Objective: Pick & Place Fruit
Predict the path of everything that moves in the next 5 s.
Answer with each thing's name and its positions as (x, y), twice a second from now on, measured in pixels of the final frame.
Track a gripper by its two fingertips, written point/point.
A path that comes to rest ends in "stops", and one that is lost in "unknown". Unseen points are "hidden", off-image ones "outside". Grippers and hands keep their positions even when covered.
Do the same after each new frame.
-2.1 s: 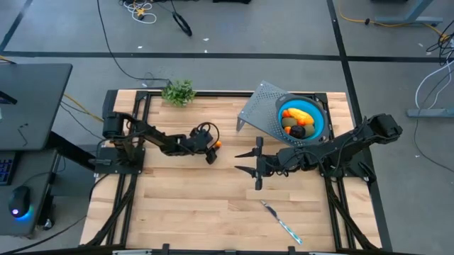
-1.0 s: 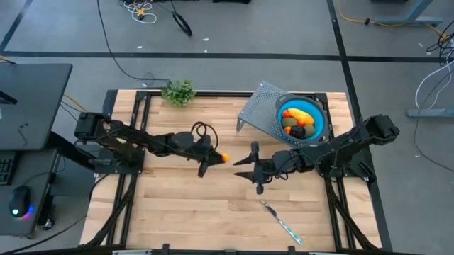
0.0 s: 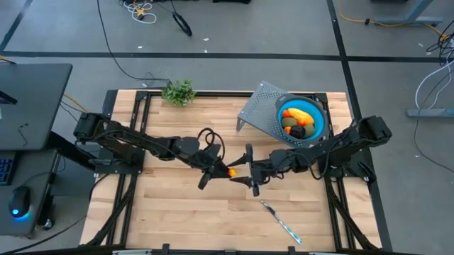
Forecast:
small orange-yellow toy fruit: (231, 172) (231, 173) (231, 174) (231, 175) (231, 176) (231, 174) (241, 162) (259, 146) (285, 124) (293, 114) (288, 123)
robot's left gripper: (232, 174)/(231, 177) (232, 173)/(231, 177) (232, 175)/(231, 178) (232, 176)/(231, 179) (233, 173)/(231, 180) (233, 167)/(229, 181) (227, 160)/(225, 175) (225, 153)/(224, 171) stops
robot's right gripper: (229, 180)/(227, 167) (230, 181)/(227, 170) (230, 181)/(227, 170) (229, 180)/(228, 171) (229, 180)/(227, 171) (229, 177)/(228, 168) (231, 166)/(232, 157) (254, 149)/(256, 141) (281, 126)/(284, 120) (287, 116)/(293, 109) (277, 131)/(281, 119)

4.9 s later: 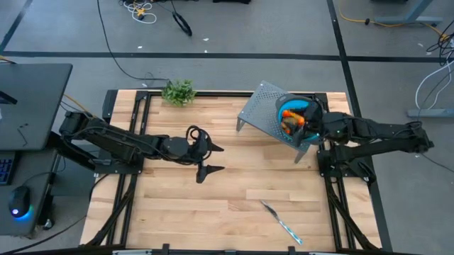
small orange-yellow toy fruit: (289, 120) (284, 132) (285, 123) (295, 118) stops
robot's right gripper: (281, 121)/(288, 110) (273, 178)/(271, 165) (277, 170)/(278, 155) (278, 192)/(277, 177) (287, 222)/(287, 208) (296, 236)/(296, 222) (261, 230)/(255, 215) (249, 167)/(252, 153) (257, 200)/(255, 185) (275, 229)/(277, 215) (284, 244)/(287, 231)

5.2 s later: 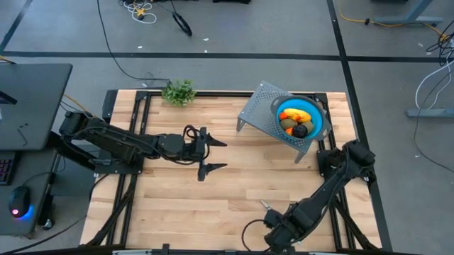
knife with blue patterned handle: (282, 222) (282, 222) (282, 222) (282, 222) (281, 222) (281, 221) (279, 219) (276, 208) (272, 197) (269, 185) (259, 179)
robot's left gripper: (227, 146)/(227, 164) (227, 146)/(227, 164) (227, 146)/(227, 164) (227, 146)/(227, 164) (227, 146)/(227, 164) (227, 146)/(227, 164) (227, 147)/(227, 165) (226, 148)/(227, 166) (227, 150)/(226, 168) (228, 157)/(224, 176) (240, 163)/(235, 183)
robot's right gripper: (282, 242)/(287, 230) (286, 244)/(294, 235) (289, 237)/(296, 229) (285, 232)/(290, 224) (286, 226)/(288, 222) (285, 224)/(287, 221) (280, 219)/(281, 217) (282, 218)/(282, 216) (273, 201)/(274, 199) (269, 177)/(270, 176) (250, 178)/(251, 176)

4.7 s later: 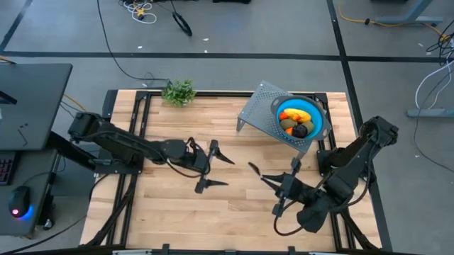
knife with blue patterned handle: (267, 182) (253, 177) (247, 177) (244, 176) stops
robot's left gripper: (234, 164)/(228, 184) (242, 165)/(237, 185) (241, 162)/(237, 183) (244, 164)/(241, 185) (244, 165)/(242, 179) (244, 167)/(242, 176) (243, 166)/(241, 175) (242, 166)/(241, 173) stops
robot's right gripper: (262, 177)/(262, 175) (246, 175)/(246, 173) (238, 174)/(239, 172) (236, 172)/(237, 170) (236, 172)/(237, 170) (236, 170)/(237, 168) (236, 168)/(236, 166) (235, 168)/(236, 166) (235, 169)/(236, 167) (236, 172)/(236, 170) (236, 176)/(237, 171)

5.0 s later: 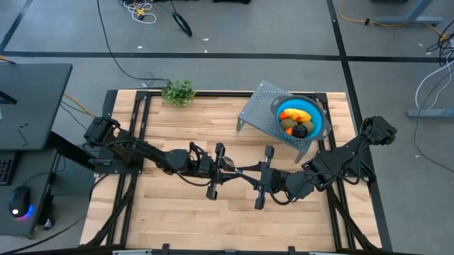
knife with blue patterned handle: (243, 175) (243, 175) (242, 155) (250, 128) (250, 98) (250, 89) (259, 91) (263, 94) (264, 96) (265, 98) (265, 105)
robot's left gripper: (243, 168)/(243, 171) (243, 168)/(243, 171) (245, 159)/(245, 161) (249, 134)/(249, 136) (247, 108)/(248, 110) (249, 100)/(250, 102) (255, 95)/(257, 96) (257, 103)/(258, 105) (256, 107)/(258, 108) stops
robot's right gripper: (236, 176)/(237, 171) (237, 177)/(238, 171) (251, 183)/(254, 172) (262, 198)/(263, 188) (267, 211)/(267, 201) (265, 213)/(264, 203) (267, 213)/(267, 204) (267, 218)/(266, 208) stops

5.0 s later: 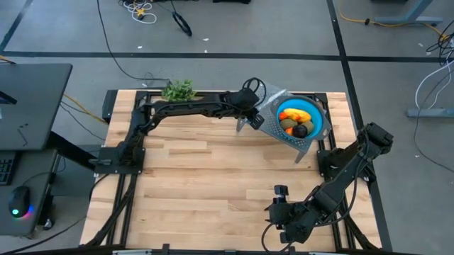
knife with blue patterned handle: (265, 105) (264, 107) (263, 108) (263, 108) (260, 109) (256, 110) stops
robot's left gripper: (256, 110)/(257, 111) (256, 112)/(257, 113) (255, 109)/(258, 111) (254, 107)/(257, 110) (248, 110)/(251, 115) (249, 111)/(253, 118) (243, 110)/(246, 118) stops

